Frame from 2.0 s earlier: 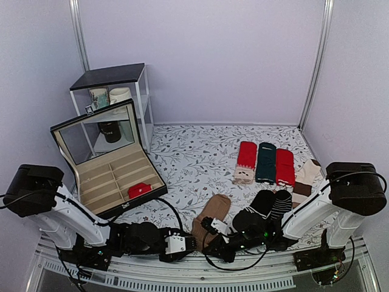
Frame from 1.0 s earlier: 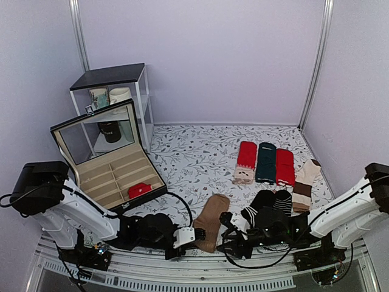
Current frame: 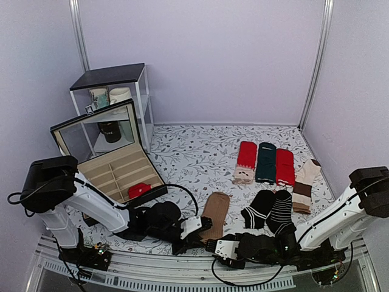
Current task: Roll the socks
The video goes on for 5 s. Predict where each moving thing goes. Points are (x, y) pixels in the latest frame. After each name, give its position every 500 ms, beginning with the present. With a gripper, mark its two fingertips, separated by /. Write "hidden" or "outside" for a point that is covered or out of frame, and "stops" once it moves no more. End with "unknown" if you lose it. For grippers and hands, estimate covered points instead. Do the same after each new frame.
brown sock: (213, 220) (213, 221) (210, 223) (207, 225) stops
robot's left gripper: (202, 244)/(202, 245) (203, 244)/(203, 245) (187, 231)/(190, 245) (192, 226)/(193, 246) (196, 238)/(195, 253) (194, 236)/(195, 252) (195, 245)/(195, 246) (197, 247)/(197, 248) (198, 248)/(198, 249) (196, 248)/(197, 249) (196, 246)/(196, 249)
robot's right gripper: (213, 255)/(216, 241) (213, 249)/(214, 245) (211, 250)/(212, 248) (205, 253)/(206, 251) (205, 251)/(206, 250) (205, 251)/(206, 250) (205, 252)/(206, 250) (223, 245)/(228, 234) (210, 252)/(213, 237) (208, 258)/(210, 244) (206, 252)/(207, 250)

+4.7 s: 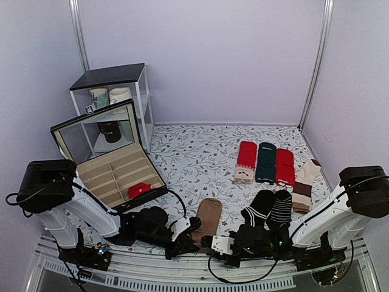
robot's left gripper: (196, 248)/(197, 249) (187, 241)/(189, 248) (191, 235)/(192, 251) (191, 234)/(193, 251) (193, 243)/(193, 247) (197, 248)/(197, 249) (197, 249)/(198, 250) (197, 249)/(197, 250) (195, 248)/(195, 250) (187, 230)/(189, 243) (190, 235)/(191, 251)
robot's right gripper: (207, 255)/(208, 247) (206, 250)/(207, 249) (202, 248)/(203, 247) (203, 248)/(203, 247) (203, 248)/(203, 247) (223, 250)/(226, 241) (208, 250)/(210, 238) (210, 256)/(211, 244) (206, 250)/(207, 248) stops

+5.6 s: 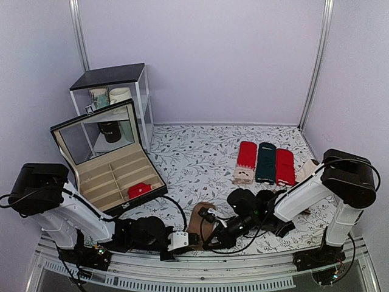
brown sock: (201, 227) (199, 227) (198, 227) (199, 227) (200, 228) (201, 228) (201, 229) (203, 229) (205, 229) (207, 228) (212, 229)
robot's left gripper: (193, 243)/(193, 250) (193, 246)/(193, 248) (191, 246)/(192, 247) (193, 246)/(194, 248) (194, 247)/(194, 248) (192, 243)/(192, 248) (193, 233)/(194, 244) (195, 240)/(195, 251) (198, 245)/(198, 247) (200, 244)/(201, 245) (203, 245)/(204, 246)
robot's right gripper: (206, 247)/(206, 247) (211, 245)/(214, 240) (216, 240)/(220, 222) (204, 254)/(206, 236) (203, 253)/(204, 240) (201, 249)/(201, 247) (203, 247)/(204, 245) (201, 248)/(201, 246) (203, 247)/(203, 246) (217, 250)/(220, 236) (207, 255)/(210, 241)

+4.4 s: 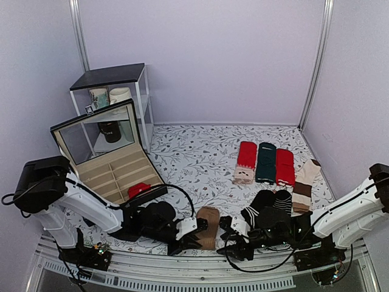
robot's left gripper: (200, 244)/(200, 245) (203, 245)/(204, 246) (203, 245)/(203, 247) (203, 245)/(203, 247) (204, 246)/(204, 247) (204, 246)/(204, 247) (204, 246)/(204, 247) (204, 246)/(204, 247) (193, 231)/(195, 239) (195, 233)/(195, 245) (201, 235)/(201, 248)
robot's right gripper: (217, 250)/(221, 237) (207, 254)/(210, 240) (205, 254)/(208, 243) (211, 254)/(216, 240) (224, 254)/(228, 235) (213, 256)/(216, 238) (211, 255)/(214, 241) (211, 248)/(212, 246) stops

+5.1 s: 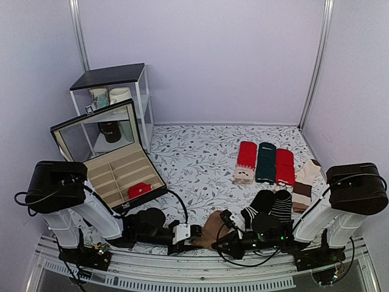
brown sock: (212, 231) (217, 231) (220, 231) (224, 233) (223, 233) (222, 233) (210, 228) (204, 224) stops
robot's left gripper: (201, 235)/(202, 248) (205, 241)/(205, 242) (206, 243)/(206, 244) (208, 245)/(208, 246) (208, 245)/(208, 246) (208, 245)/(208, 246) (200, 241)/(200, 242) (194, 236)/(195, 236) stops
robot's right gripper: (214, 247)/(214, 246) (215, 247)/(216, 246) (220, 238)/(228, 230) (224, 250)/(230, 235) (217, 230)/(228, 220) (229, 228)/(235, 225) (213, 219)/(214, 218) (199, 219)/(204, 215) (217, 222)/(223, 210) (214, 240)/(216, 226) (205, 239)/(208, 226)

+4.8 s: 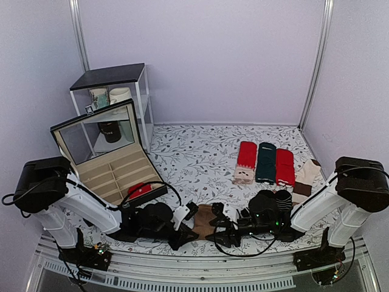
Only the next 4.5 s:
brown sock: (205, 223) (205, 223) (204, 223) (203, 224) (204, 224) (206, 224) (206, 224) (207, 224) (211, 224) (218, 226)
robot's left gripper: (194, 235)/(195, 236) (194, 236)/(195, 237) (193, 233)/(196, 237) (181, 231)/(186, 242) (187, 227)/(190, 243) (195, 231)/(197, 248) (195, 226)/(198, 243) (198, 229)/(200, 242) (201, 233)/(202, 237) (206, 237)/(208, 241)
robot's right gripper: (206, 238)/(209, 224) (204, 237)/(207, 230) (204, 236)/(204, 234) (204, 235)/(205, 234) (207, 235)/(208, 234) (207, 235)/(208, 234) (207, 235)/(208, 235) (207, 236)/(208, 235) (209, 234)/(212, 232) (225, 235)/(229, 225)

